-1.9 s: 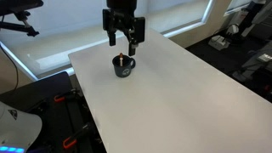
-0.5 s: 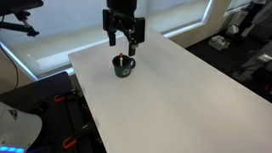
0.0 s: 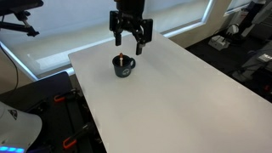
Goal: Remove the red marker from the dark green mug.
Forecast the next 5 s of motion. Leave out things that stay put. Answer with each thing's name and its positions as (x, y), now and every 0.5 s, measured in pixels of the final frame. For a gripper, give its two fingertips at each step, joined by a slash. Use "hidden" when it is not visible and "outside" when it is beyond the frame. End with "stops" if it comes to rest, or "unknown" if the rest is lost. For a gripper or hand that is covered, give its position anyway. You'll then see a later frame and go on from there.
gripper: (138, 54)/(119, 46) (143, 47)/(124, 42) (144, 48)/(125, 43) (146, 47)/(127, 42) (144, 43)/(126, 40) (139, 43)/(120, 41) (139, 43)/(120, 41) (141, 45)/(123, 43) (139, 45)/(123, 44) (135, 46)/(120, 45) (135, 47)/(119, 46)

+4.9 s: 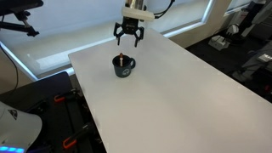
red marker: (122, 63) (122, 63) (122, 63) (122, 63) (122, 63) (122, 63) (122, 63) (120, 64) (119, 65) (117, 67) (116, 68)
dark green mug: (123, 66) (123, 66) (123, 66) (123, 66) (123, 66) (123, 66) (123, 66) (122, 67) (120, 68) (118, 70) (116, 71)
gripper: (135, 47)/(120, 45) (131, 53)/(117, 51) (130, 54)/(115, 52) (130, 54)/(115, 52) (129, 55)/(114, 53) (127, 55)/(113, 52) (127, 55)/(113, 53) (126, 57)/(113, 55) (122, 59)/(117, 58) (122, 60)/(117, 59) (120, 60)/(120, 60)

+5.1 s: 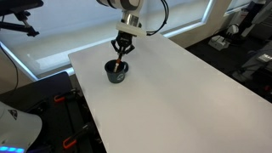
gripper: (120, 60)/(120, 60) (122, 61)/(118, 60) (123, 61)/(115, 59) (128, 59)/(113, 56) (126, 57)/(111, 54) (121, 58)/(105, 54) (121, 58)/(105, 54) (119, 56)/(104, 52) (113, 60)/(97, 54) (113, 61)/(97, 55) (117, 65)/(101, 59)

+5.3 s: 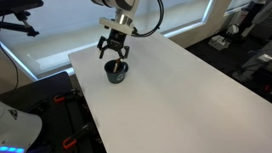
gripper: (118, 65)/(102, 59) (119, 67)/(104, 60) (122, 67)/(106, 61) (122, 67)/(107, 61) (125, 66)/(110, 60) (128, 65)/(113, 59) (126, 65)/(115, 61) (122, 64)/(119, 64) (121, 64)/(120, 64) (124, 65)/(116, 62) (127, 66)/(113, 60)

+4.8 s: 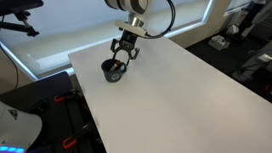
gripper: (127, 66)/(114, 61) (124, 67)/(115, 63) (120, 66)/(118, 66) (122, 67)/(117, 64) (124, 65)/(111, 59) (123, 64)/(109, 57) (123, 63)/(109, 56) (120, 52)/(106, 46) (110, 55)/(97, 47) (110, 55)/(97, 47) (112, 60)/(99, 51)

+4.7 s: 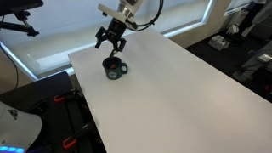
gripper: (111, 57)/(97, 49) (113, 62)/(100, 53) (115, 65)/(102, 55) (117, 67)/(104, 58) (117, 68)/(105, 58) (115, 69)/(106, 60) (113, 68)/(107, 63) (110, 66)/(108, 64) (110, 66)/(108, 64) (111, 66)/(109, 64) (114, 63)/(111, 61)

